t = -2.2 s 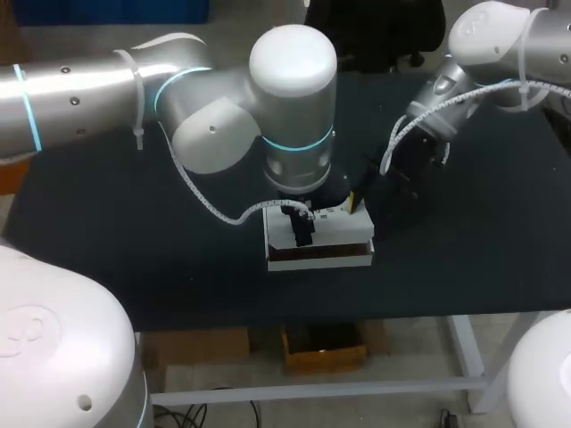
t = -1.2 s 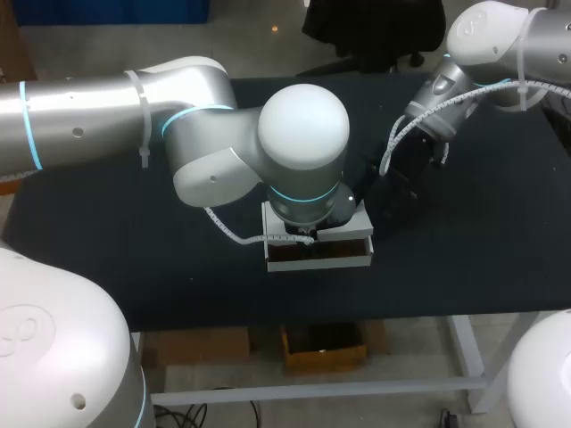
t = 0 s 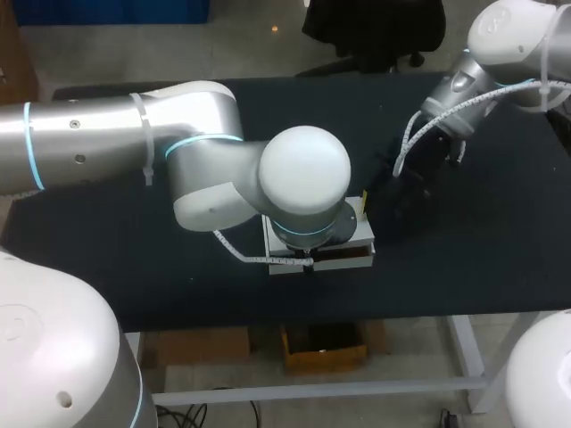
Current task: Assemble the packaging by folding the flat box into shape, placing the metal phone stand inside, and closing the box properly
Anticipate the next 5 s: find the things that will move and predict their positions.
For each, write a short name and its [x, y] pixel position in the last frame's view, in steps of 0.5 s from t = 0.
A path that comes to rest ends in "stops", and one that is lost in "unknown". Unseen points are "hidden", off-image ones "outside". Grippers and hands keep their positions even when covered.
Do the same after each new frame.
robot's left gripper: [305, 239] [306, 240] [307, 241] [307, 241] [308, 241] [303, 240] [293, 230] [285, 232] [282, 238] [281, 240] [282, 245]
robot's right gripper: [376, 215] [381, 219] [374, 227] [372, 230] [371, 229] [370, 230] [370, 232] [371, 232] [372, 233] [372, 236] [372, 242]

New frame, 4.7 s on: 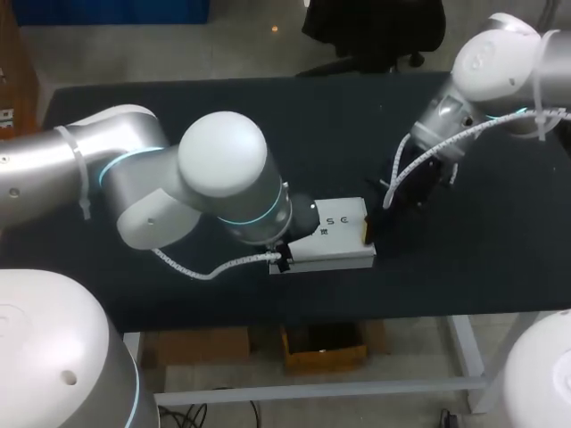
robot's left gripper: [281, 243] [282, 245] [284, 242] [282, 247] [287, 243] [299, 262] [312, 276] [315, 274] [323, 288] [326, 288] [321, 275]
robot's right gripper: [372, 239] [372, 243] [373, 239] [372, 249] [384, 230] [426, 216] [458, 211] [459, 213] [469, 189] [483, 182] [483, 183]

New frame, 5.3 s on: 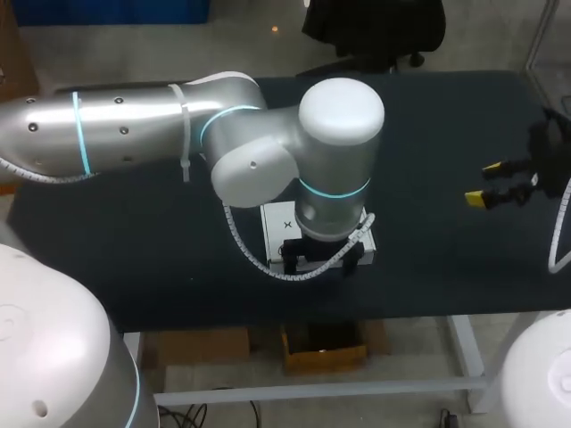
white cardboard box: [319, 235] [318, 232] [315, 221] [309, 205] [301, 185] [293, 166] [289, 152] [285, 139] [284, 127] [283, 119] [283, 118]
robot's left gripper: [318, 271] [314, 264] [311, 252] [306, 233] [297, 210] [289, 190] [286, 174] [281, 159] [279, 144] [277, 134] [282, 138]
robot's right gripper: [483, 183] [484, 169] [481, 164] stops

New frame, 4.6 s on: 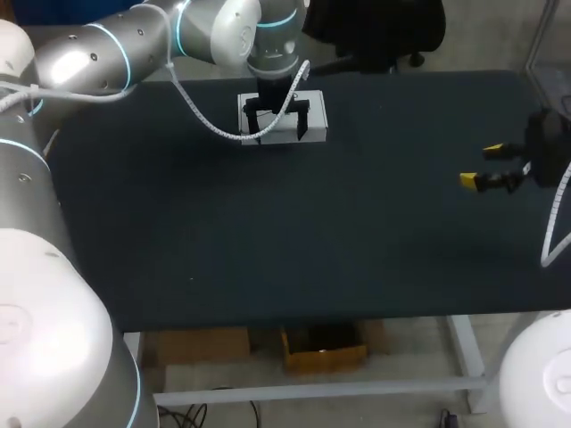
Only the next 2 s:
robot's left gripper: [278, 133] [280, 139] [255, 159] [225, 184] [218, 178]

